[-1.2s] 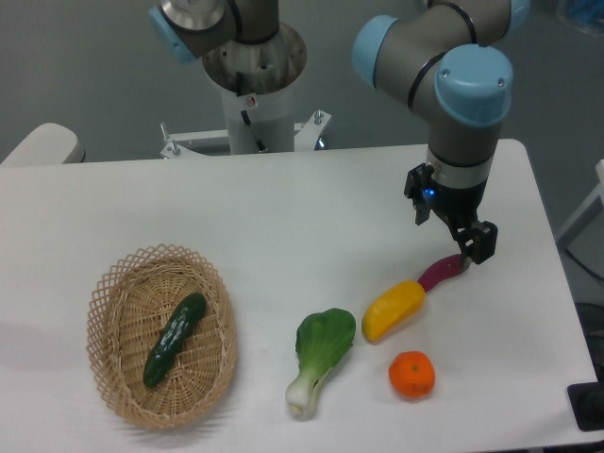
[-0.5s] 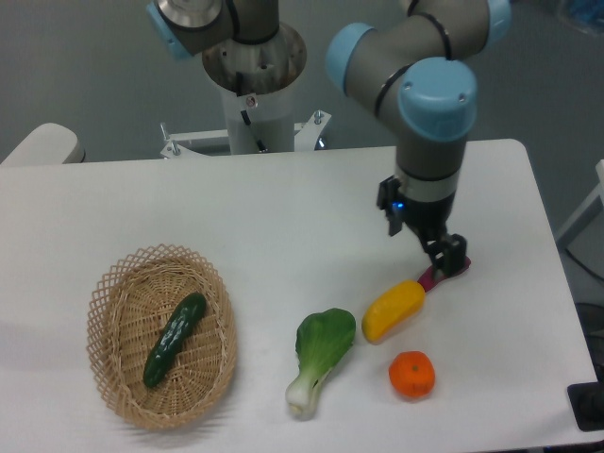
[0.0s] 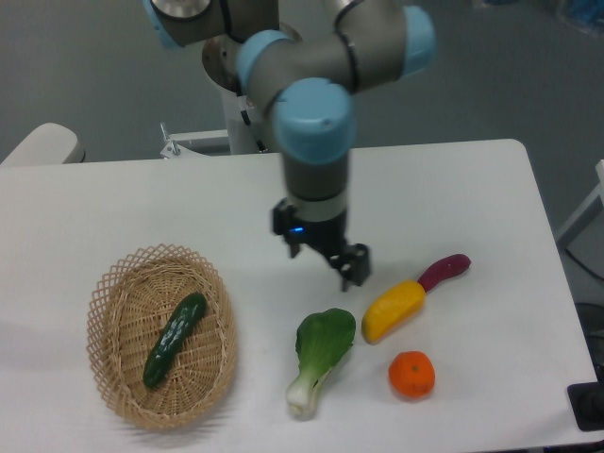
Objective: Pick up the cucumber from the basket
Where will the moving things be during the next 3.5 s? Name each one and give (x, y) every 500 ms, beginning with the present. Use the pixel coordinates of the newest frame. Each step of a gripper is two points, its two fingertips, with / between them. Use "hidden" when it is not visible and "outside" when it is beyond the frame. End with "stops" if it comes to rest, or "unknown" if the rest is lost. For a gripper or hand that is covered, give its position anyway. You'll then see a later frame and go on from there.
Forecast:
dark green cucumber: (174, 339) (174, 339) (174, 339) (174, 339) (175, 340) (177, 342) (196, 337) (291, 315)
gripper: (349, 285)/(302, 254) (240, 303)/(189, 284) (205, 336)/(157, 317) (198, 342)/(153, 321) (201, 342)/(157, 322) (186, 338)/(175, 333) (183, 335)/(173, 330) (281, 319)/(270, 313)

